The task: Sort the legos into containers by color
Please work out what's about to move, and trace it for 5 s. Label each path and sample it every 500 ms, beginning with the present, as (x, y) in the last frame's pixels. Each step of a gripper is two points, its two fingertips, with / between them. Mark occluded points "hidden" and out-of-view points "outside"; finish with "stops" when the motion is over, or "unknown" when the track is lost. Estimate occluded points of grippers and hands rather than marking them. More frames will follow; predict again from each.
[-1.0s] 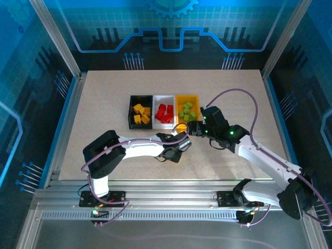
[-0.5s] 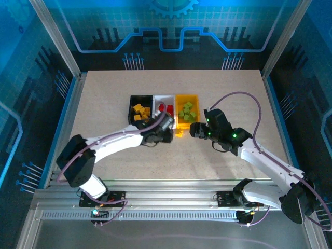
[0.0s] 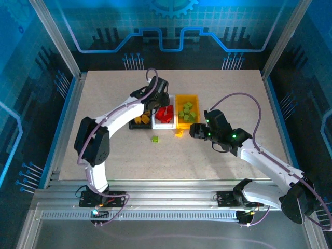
yellow lego brick: (179, 133) (179, 133) (179, 133) hidden hidden hidden hidden hidden (140, 113) stops
robot's left gripper: (160, 100)/(165, 99) (159, 97)/(170, 95) (164, 120)/(181, 121) (173, 137)/(185, 142) (173, 132)/(182, 136) (174, 134)/(179, 135) (150, 112)/(155, 112) (134, 109)/(139, 107) (128, 106)/(145, 99) (118, 125)/(135, 117) (117, 129)/(133, 120)
robot's right gripper: (193, 128)/(207, 129) (192, 134)/(205, 135) (195, 131)/(208, 132) (200, 129)/(214, 131) (202, 127)/(215, 130) (203, 128)/(216, 131) (203, 129)/(216, 132) (202, 130)/(215, 133) (183, 138)/(197, 138) (152, 138)/(165, 136) (149, 140)/(159, 138)

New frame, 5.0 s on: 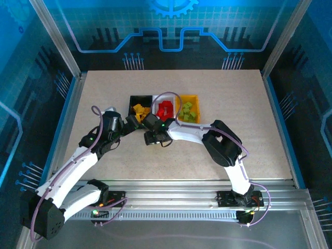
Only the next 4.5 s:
robot's left gripper: (117, 129)/(133, 120) (117, 129)/(133, 121) (120, 134)/(135, 125) (121, 134)/(136, 125) (121, 129)/(137, 121) (109, 116)/(127, 111) (103, 119)/(121, 117) (105, 115)/(123, 113) stops
robot's right gripper: (149, 140)/(159, 137) (157, 139)/(163, 137) (183, 111)/(189, 111) (176, 104)/(186, 104) (179, 103)/(192, 103) (198, 112)/(216, 113) (215, 113)/(233, 117) (225, 120)/(244, 121) (217, 119)/(235, 118) (217, 118)/(235, 117)

